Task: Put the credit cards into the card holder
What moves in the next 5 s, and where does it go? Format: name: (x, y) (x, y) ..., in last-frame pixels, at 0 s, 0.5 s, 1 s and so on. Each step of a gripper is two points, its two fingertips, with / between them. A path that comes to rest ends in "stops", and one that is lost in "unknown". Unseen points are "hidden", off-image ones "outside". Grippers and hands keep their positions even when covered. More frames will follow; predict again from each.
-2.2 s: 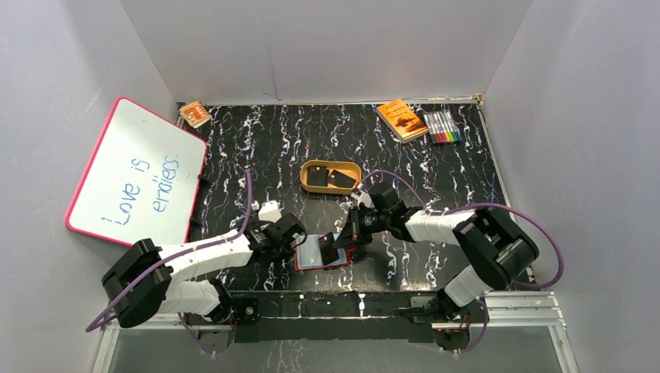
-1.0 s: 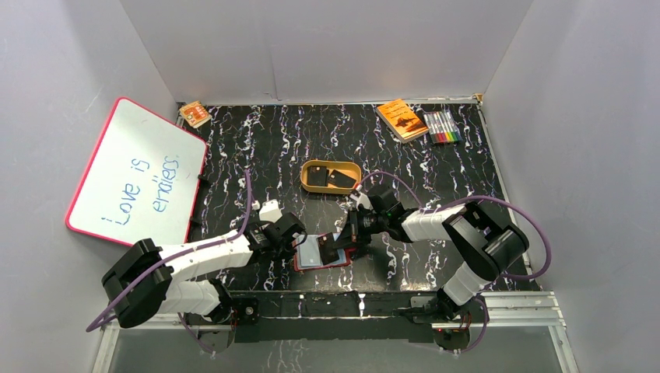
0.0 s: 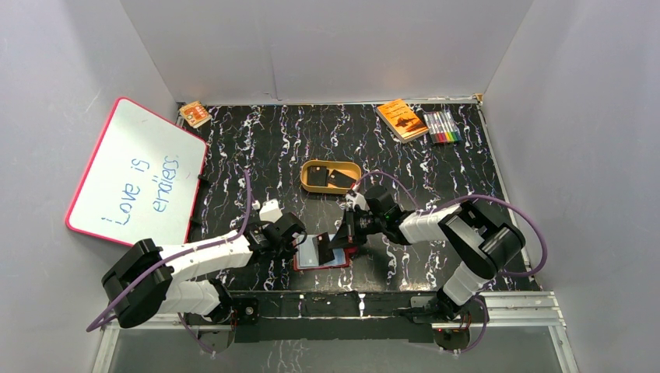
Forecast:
robot's right gripper: (329, 246)/(329, 246) (331, 248)/(331, 248) (330, 247)/(330, 247) (324, 251)/(324, 251) (319, 252)/(319, 252) (321, 250)/(326, 253) (323, 245)/(333, 248) (335, 253)/(335, 253) (332, 259)/(332, 259) (327, 259)/(327, 259) (326, 258)/(326, 258)

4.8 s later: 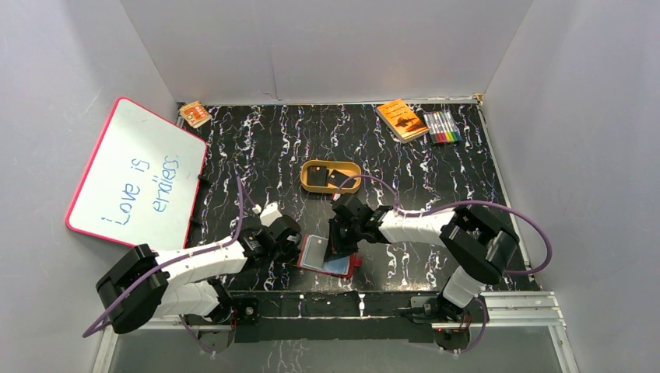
robot's left gripper: (297, 252)/(298, 251) (286, 254)/(289, 253) (264, 255)/(283, 247) (286, 250)/(306, 246) (295, 258)/(313, 255) (300, 260)/(318, 258) (308, 258)/(324, 257) (301, 256)/(317, 254) (299, 258)/(315, 255) (294, 258)/(309, 254) (290, 257)/(306, 253)
robot's right gripper: (325, 259)/(325, 259) (328, 256)/(334, 256) (341, 226)/(360, 223) (359, 239)/(379, 238) (350, 253)/(369, 252) (363, 255)/(368, 255) (369, 244)/(379, 244) (364, 246)/(374, 247) (370, 247)/(370, 247) stops

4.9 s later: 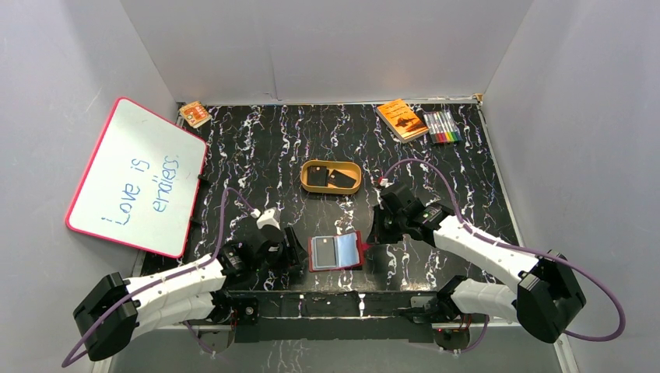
red card holder: (336, 251) (329, 251) (320, 251) (313, 254) (310, 257) (310, 258) (309, 256) (313, 255) (322, 258) stops
black credit card: (325, 252) (320, 252) (313, 253) (310, 253) hidden hidden hidden hidden hidden hidden hidden
robot's left gripper: (291, 257)/(307, 253) (293, 256)/(306, 252) (296, 256)/(299, 255) (291, 257)/(293, 257) (281, 255)/(283, 254) (274, 254)/(277, 252) (274, 258)/(277, 256) (297, 254)/(298, 253) (309, 250)/(311, 249) (285, 249)/(292, 247) (303, 248)/(322, 245)
robot's right gripper: (369, 241)/(369, 241) (356, 241)/(356, 241) (334, 235)/(334, 235) (305, 247)/(305, 247) (290, 259)/(294, 258) (289, 253)/(300, 246) (336, 233)/(338, 232) (323, 250)/(323, 250) (331, 261)/(331, 261) (325, 259)/(327, 259) (325, 259)/(328, 258)

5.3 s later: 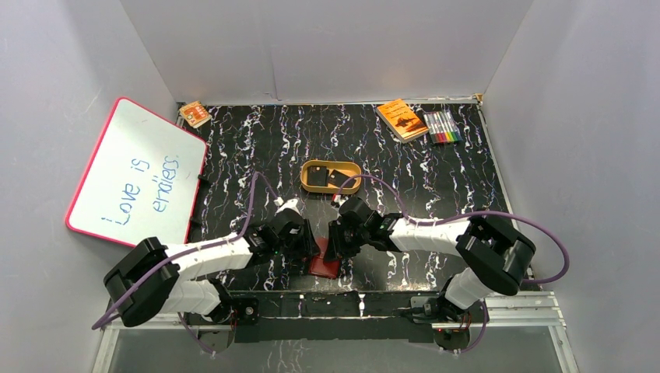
red card holder: (326, 259) (325, 257) (323, 257) (321, 257) (321, 257) (321, 257) (325, 250) (342, 157) (365, 142) stops
robot's left gripper: (309, 251)/(318, 250) (313, 249)/(315, 248) (307, 250)/(309, 250) (307, 250)/(309, 250) (306, 251)/(308, 250) (306, 251)/(308, 250) (287, 249)/(304, 242) (256, 183)/(280, 171) (294, 156)/(318, 152) (324, 146)/(343, 139) (335, 143)/(356, 134)
robot's right gripper: (325, 259)/(328, 258) (326, 254)/(333, 253) (327, 261)/(339, 263) (323, 261)/(334, 265) (320, 264)/(327, 269) (317, 266)/(321, 269) (323, 261)/(326, 262) (352, 159)/(358, 156) (383, 144)/(386, 140) (380, 138)/(383, 134) (373, 138)/(375, 134)

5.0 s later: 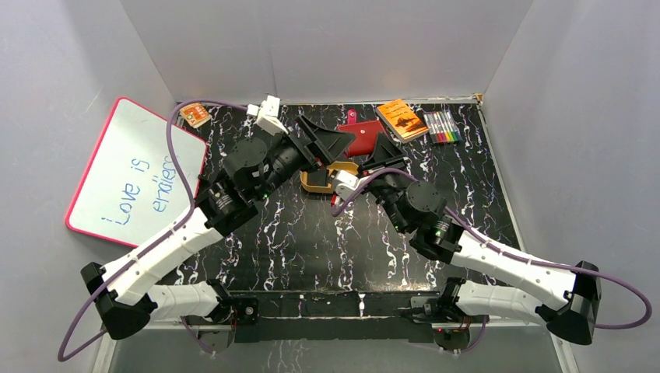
red card holder: (362, 138) (360, 136) (354, 136) (341, 138) (313, 157) (309, 191) (331, 213) (337, 211) (340, 209) (336, 198) (333, 191)
robot's left gripper: (334, 142)/(354, 134) (341, 148)/(356, 139) (349, 149)/(358, 143) (344, 150)/(347, 148) (293, 162)/(297, 162) (290, 208)/(292, 212) (318, 220)/(319, 225) (323, 214)/(324, 219) (326, 212)/(326, 217) (323, 197)/(328, 220) (321, 181)/(326, 197)
robot's right gripper: (374, 138)/(377, 133) (372, 136)/(374, 132) (372, 135)/(375, 131) (359, 154)/(373, 129) (323, 167)/(339, 129) (346, 189)/(347, 161) (356, 210)/(345, 187) (354, 212)/(346, 199) (349, 208)/(348, 206) (347, 196)/(346, 193) (346, 191)/(344, 189)

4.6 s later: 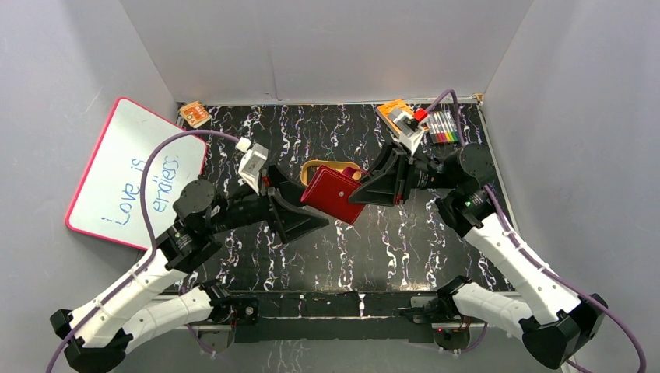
red card holder: (334, 194) (334, 190) (335, 190) (326, 191) (320, 194) stops
robot's left gripper: (324, 196)/(329, 218) (321, 181)/(326, 196) (324, 186)/(325, 190) (308, 188)/(310, 190) (309, 193)/(312, 194) stops
robot's right gripper: (347, 195)/(345, 192) (346, 191)/(344, 189) (344, 190)/(343, 187) (362, 189)/(367, 173) (347, 174)/(354, 164) (343, 171)/(348, 162) (341, 170)/(343, 166) (341, 170)/(341, 170) stops

